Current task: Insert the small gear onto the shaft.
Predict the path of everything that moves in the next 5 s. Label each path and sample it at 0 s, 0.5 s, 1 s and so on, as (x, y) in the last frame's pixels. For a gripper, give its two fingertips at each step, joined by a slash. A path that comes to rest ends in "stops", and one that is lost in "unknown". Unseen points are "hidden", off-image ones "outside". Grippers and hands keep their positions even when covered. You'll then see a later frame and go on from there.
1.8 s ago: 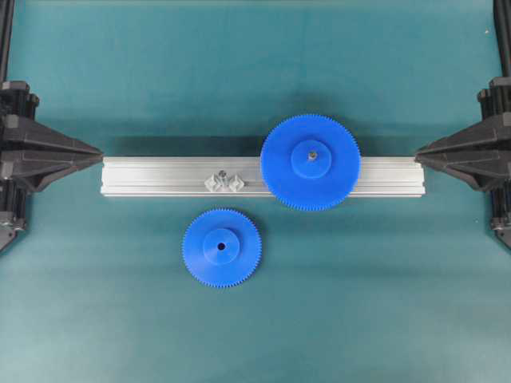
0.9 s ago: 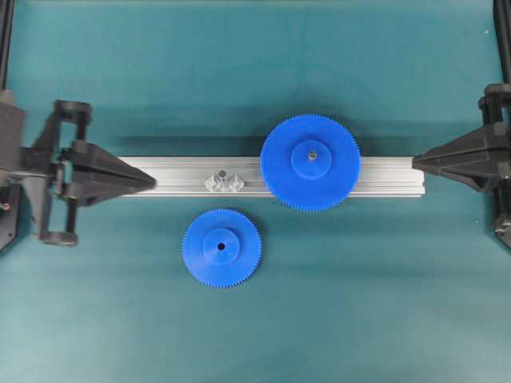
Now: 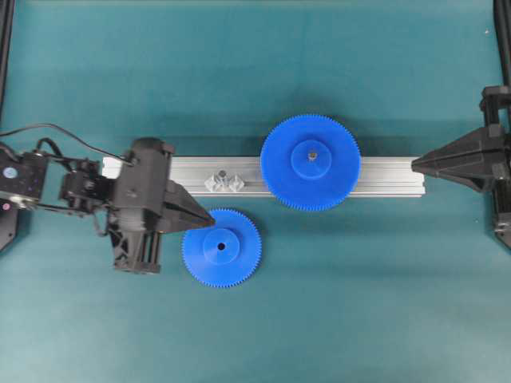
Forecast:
robot's left gripper: (212, 223)/(212, 226) (223, 230)/(223, 233) (225, 234)/(225, 237) (226, 237)/(225, 239) (229, 239)/(228, 241) (227, 239)/(226, 241) (232, 221)/(225, 267) (233, 219)/(226, 271) stops
robot's right gripper: (420, 159)/(420, 159) (420, 158)/(420, 158) (421, 159)/(421, 159) (426, 160)/(426, 159) (429, 158)/(429, 157) stops

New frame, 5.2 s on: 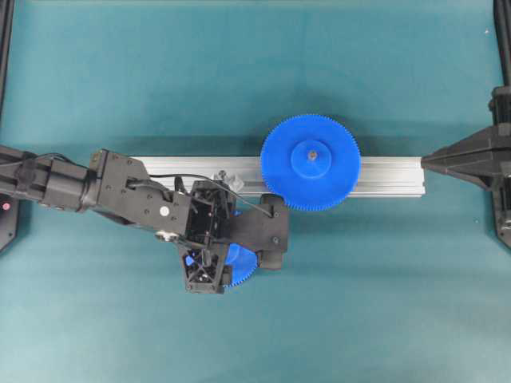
small blue gear: (220, 248) (219, 248) (219, 248) (218, 248) (218, 248) (218, 246) (218, 243) (215, 236) (219, 225) (219, 217) (219, 199)
robot's left gripper: (233, 223)/(229, 273) (232, 223)/(228, 273) (232, 223)/(228, 273) (231, 228)/(228, 267) (230, 229)/(227, 267) (230, 227)/(226, 266) (229, 219)/(226, 262) (228, 205)/(224, 250) (229, 199)/(226, 243) (228, 191)/(224, 236) (229, 170)/(226, 214)

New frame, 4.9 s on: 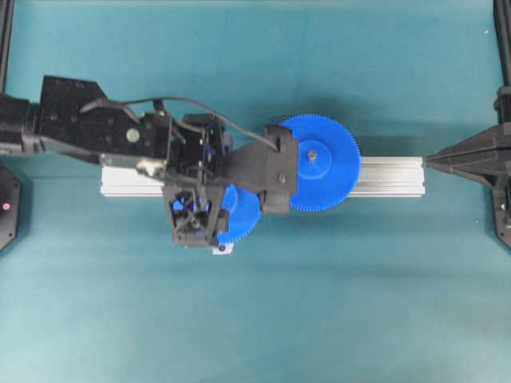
small blue gear: (220, 202) (216, 179) (216, 170) (220, 171) (222, 174) (221, 175) stops
robot's left gripper: (229, 175)/(226, 219) (226, 154)/(223, 197) (225, 146)/(224, 188) (229, 146)/(228, 187) (232, 152)/(230, 193) (232, 152)/(231, 192) (223, 150)/(222, 191) (223, 146)/(222, 186) (227, 148)/(224, 188) (228, 151)/(225, 191) (233, 143)/(230, 193)

